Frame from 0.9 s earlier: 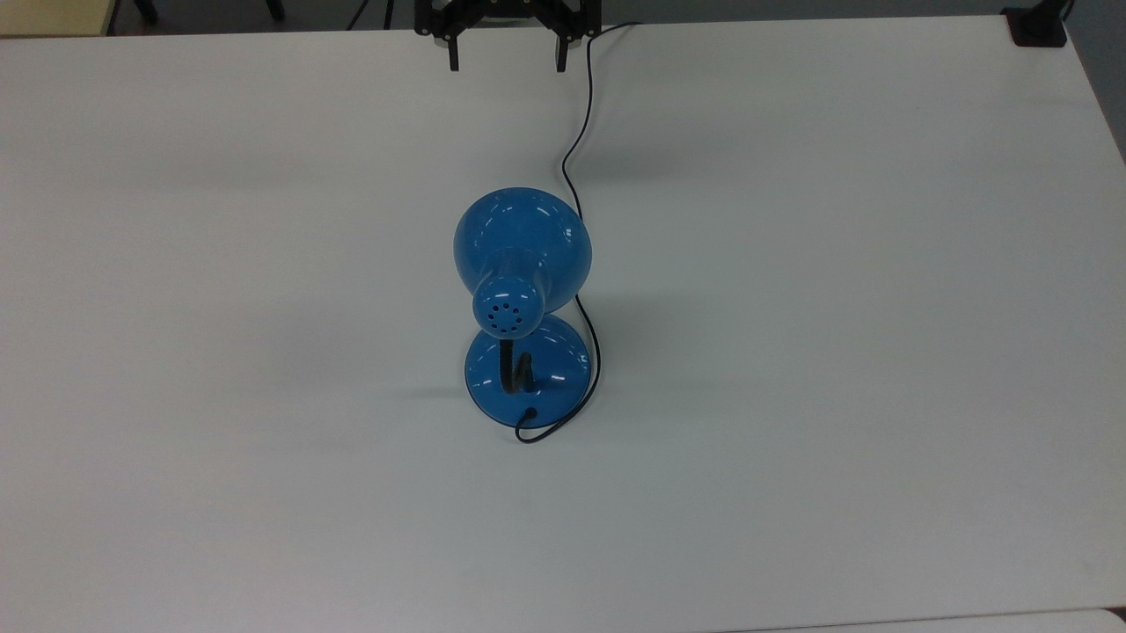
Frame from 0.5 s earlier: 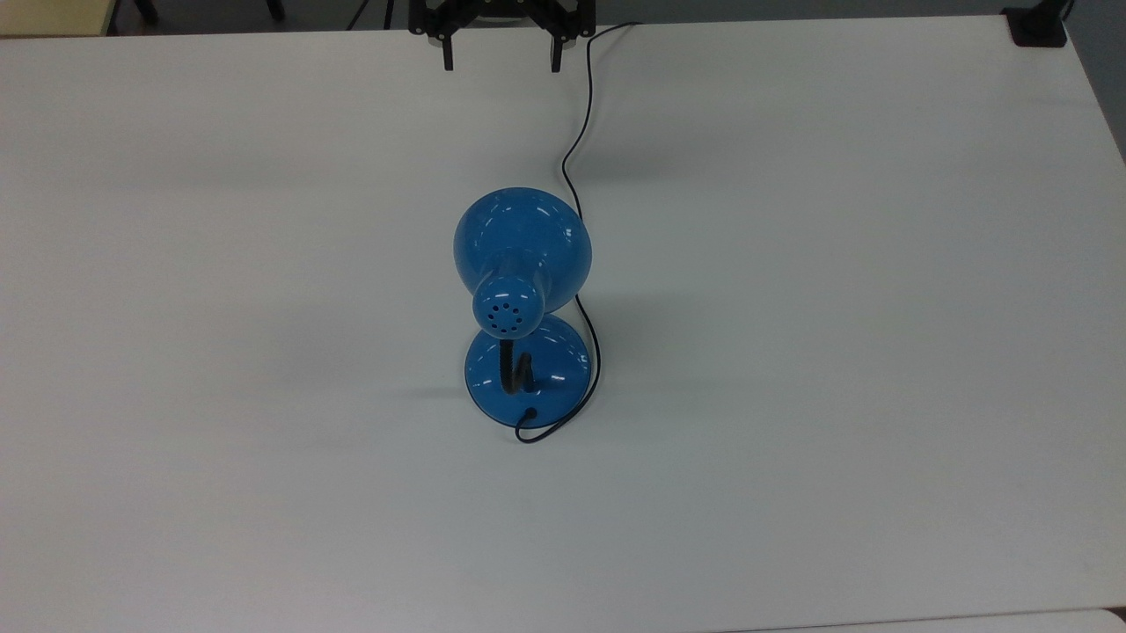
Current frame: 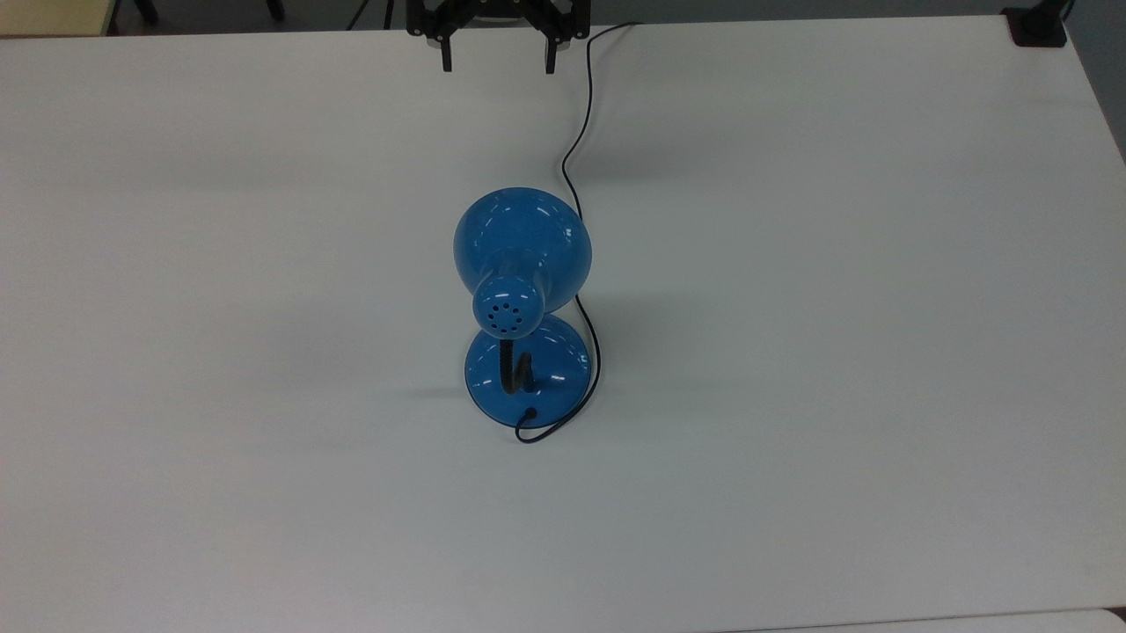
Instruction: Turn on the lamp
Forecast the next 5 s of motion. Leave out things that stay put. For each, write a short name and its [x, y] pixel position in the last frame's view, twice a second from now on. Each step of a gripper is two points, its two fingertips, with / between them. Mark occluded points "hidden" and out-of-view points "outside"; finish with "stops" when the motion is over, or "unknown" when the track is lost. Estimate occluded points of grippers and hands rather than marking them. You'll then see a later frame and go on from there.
black robot gripper: [447, 70]/[549, 72] [481, 81]/[503, 81] [489, 87]/[498, 87] [490, 147]/[498, 147] [502, 223]/[511, 223] [509, 269]/[518, 269] [511, 301]/[520, 301] [514, 316]/[523, 316] [515, 324]/[524, 324] [515, 332]/[524, 332] [515, 335]/[524, 335]

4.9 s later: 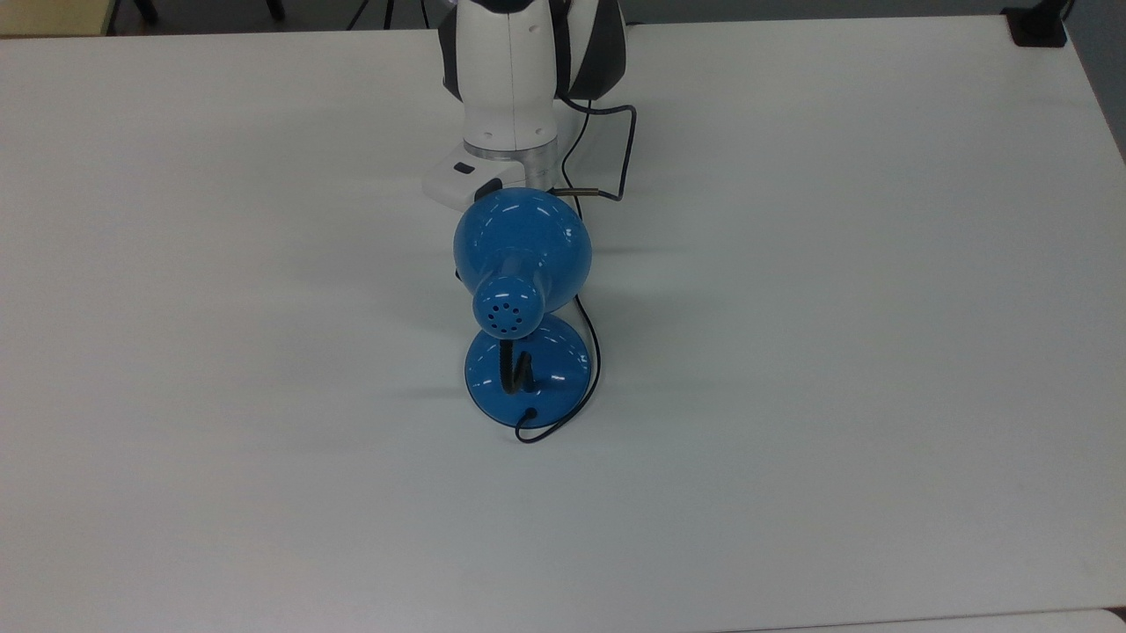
black robot gripper: [515, 336]/[524, 336] [515, 333]/[524, 333] [515, 331]/[524, 331] [516, 334]/[525, 334] [518, 338]/[527, 338] [519, 339]/[528, 339] [521, 339]/[529, 339] [522, 341]/[531, 341] [523, 342]/[531, 342] [516, 317]/[525, 317] [494, 228]/[503, 228]

